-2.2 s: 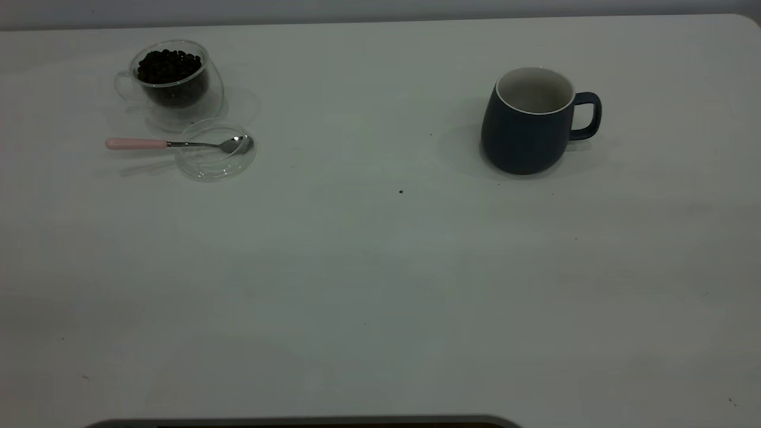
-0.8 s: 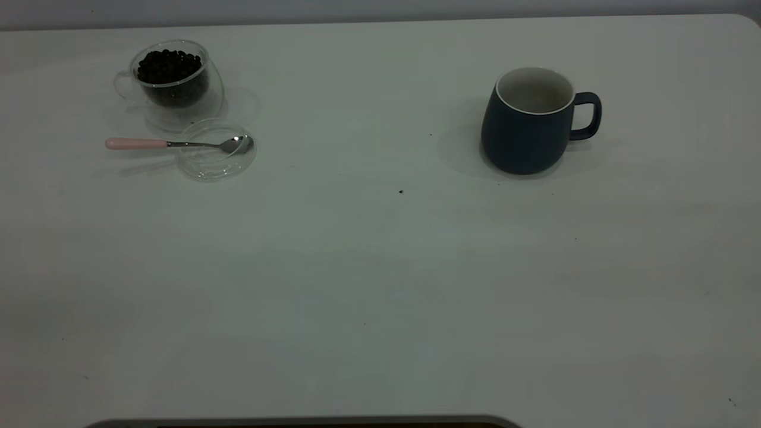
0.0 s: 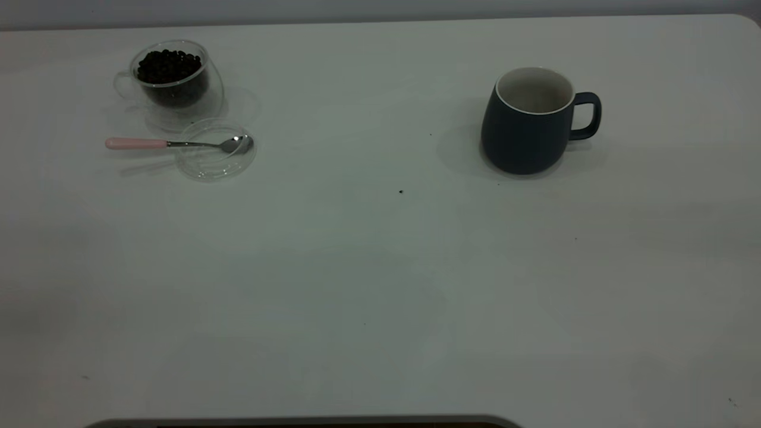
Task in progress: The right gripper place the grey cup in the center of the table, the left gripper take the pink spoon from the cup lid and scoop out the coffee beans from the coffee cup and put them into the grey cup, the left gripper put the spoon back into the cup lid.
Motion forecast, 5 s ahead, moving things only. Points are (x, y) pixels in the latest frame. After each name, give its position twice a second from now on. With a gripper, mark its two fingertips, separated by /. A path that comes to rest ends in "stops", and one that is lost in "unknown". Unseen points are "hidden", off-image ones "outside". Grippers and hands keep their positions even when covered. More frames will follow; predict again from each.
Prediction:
dark grey mug: (535, 121) (535, 121) (535, 121) (535, 121) (535, 121) (513, 117) (445, 115) (393, 118) (382, 118) stops
robot's right gripper: outside outside (673, 81)/(690, 40) (618, 125)/(623, 86) (600, 131)/(608, 92) (549, 140)/(557, 102) (471, 130)/(482, 91) (412, 125)/(424, 86) (443, 56)/(474, 20) outside outside

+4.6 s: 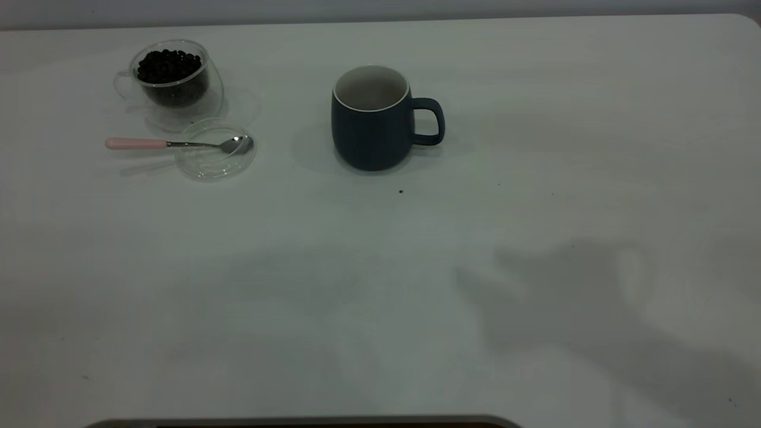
robot's left gripper: outside outside outside outside outside outside outside outside outside outside/(13, 111) (25, 120)/(45, 101)

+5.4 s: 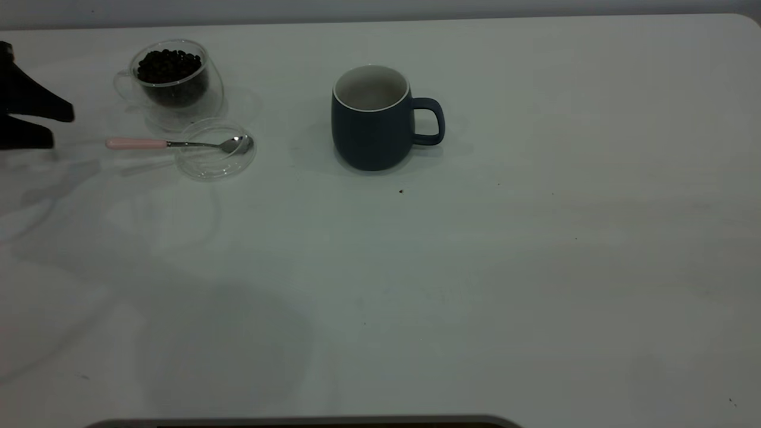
pink-handled spoon: (180, 144) (180, 144) (180, 144) (180, 144) (180, 144) (180, 144) (180, 144) (183, 141) (186, 139) (163, 108) (110, 29)
clear cup lid: (215, 152) (215, 152) (215, 152) (215, 152) (215, 152) (215, 152) (215, 152) (218, 150) (220, 147) (242, 154) (243, 161)
robot's left gripper: (52, 140)/(72, 114) (76, 134)/(91, 109) (82, 128)/(99, 99) (105, 135)/(124, 110) (124, 154)/(145, 132) (127, 154)/(147, 130) (130, 155)/(146, 133) (133, 153)/(143, 138) (141, 145)/(145, 139) (118, 123)/(120, 115) (45, 29)/(45, 19)

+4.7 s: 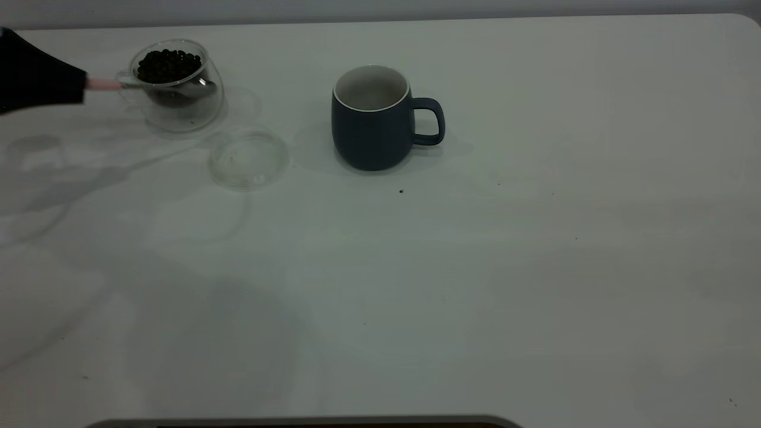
pink-handled spoon: (139, 86) (93, 1) (82, 30) (112, 66) (123, 79) (112, 70) (95, 53) (91, 47) (136, 51) (230, 51) (290, 58)
robot's left gripper: (81, 98)/(82, 89) outside (23, 48)/(26, 40) (64, 87)/(67, 79) (77, 87)/(80, 79) (60, 82)/(62, 73) (35, 69)/(35, 59) (33, 64)/(32, 53) (78, 67)/(78, 56) (187, 66)/(189, 56) (248, 64)/(250, 54)

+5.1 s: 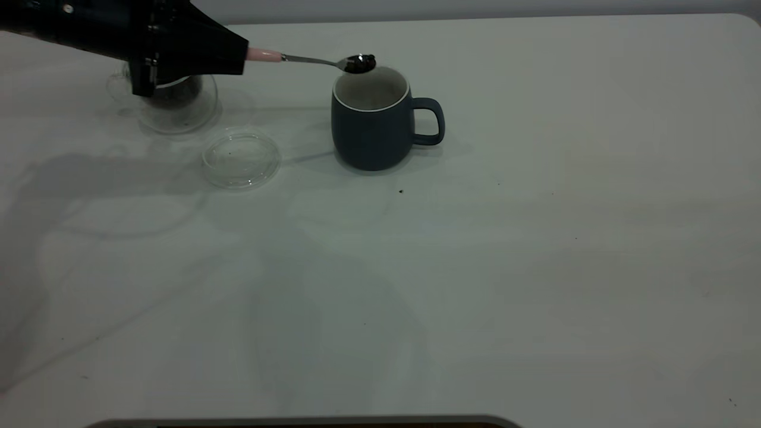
pink-handled spoon: (298, 59) (309, 68) (288, 60) (225, 29) (182, 65) (177, 137) (171, 153) (133, 153) (122, 149) (145, 151) (150, 155)
clear cup lid: (240, 162) (240, 162) (240, 162) (240, 162) (240, 162) (240, 162) (228, 163) (199, 166) (187, 168) stops
robot's left gripper: (253, 66)/(256, 57) (264, 71)/(268, 65) (272, 71)/(275, 72) outside (99, 67)/(101, 60) (126, 152)/(130, 145) (140, 158)/(143, 151) (81, 162)/(85, 154) (58, 161)/(60, 152) (98, 160)/(101, 153) (98, 163)/(104, 152)

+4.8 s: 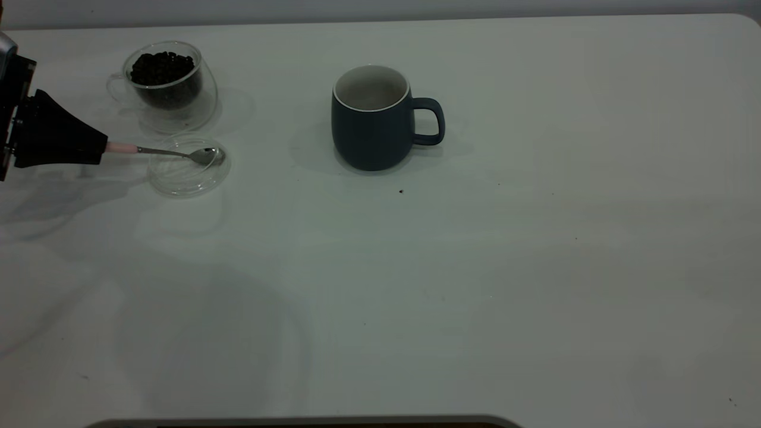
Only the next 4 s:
robot's left gripper: (100, 160)/(103, 152) (90, 179)/(105, 151) (5, 123)/(12, 78) outside outside outside outside outside outside

